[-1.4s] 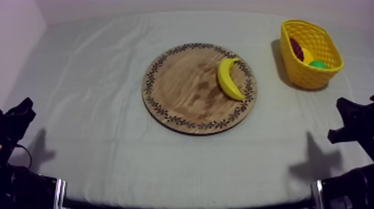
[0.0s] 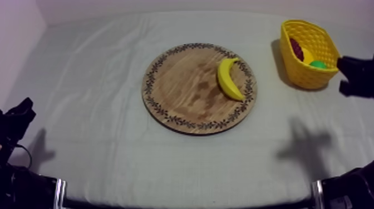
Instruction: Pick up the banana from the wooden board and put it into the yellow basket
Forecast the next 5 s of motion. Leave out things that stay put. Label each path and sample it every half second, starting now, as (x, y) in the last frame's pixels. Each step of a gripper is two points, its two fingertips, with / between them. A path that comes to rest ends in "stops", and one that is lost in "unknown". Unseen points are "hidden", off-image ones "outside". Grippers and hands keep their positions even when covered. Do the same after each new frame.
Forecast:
yellow banana: (229, 79) (229, 79) (229, 79) (229, 79) (229, 79) (229, 79) (229, 79) (229, 78) (240, 67) (282, 37) (320, 28)
robot's right gripper: (343, 70)/(348, 68) (318, 7)/(324, 6) (258, 11)/(265, 10) (244, 54)/(253, 49) (230, 71)/(265, 56) (225, 77)/(257, 61) (217, 89)/(246, 73) (220, 89)/(234, 80) (232, 79)/(244, 70) (284, 46)/(298, 39) (318, 36)/(331, 33)

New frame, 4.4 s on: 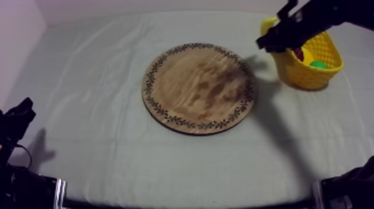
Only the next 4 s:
yellow banana: (272, 40) (321, 25) (317, 40) (312, 54) (311, 57) stops
robot's right gripper: (272, 53)/(286, 46) (316, 34)/(330, 30) (314, 47)/(327, 44) (308, 53)/(328, 49) (328, 53)/(329, 53) (345, 79)/(345, 79) (346, 110)/(346, 110) (344, 112)/(344, 112) (344, 108)/(344, 107)

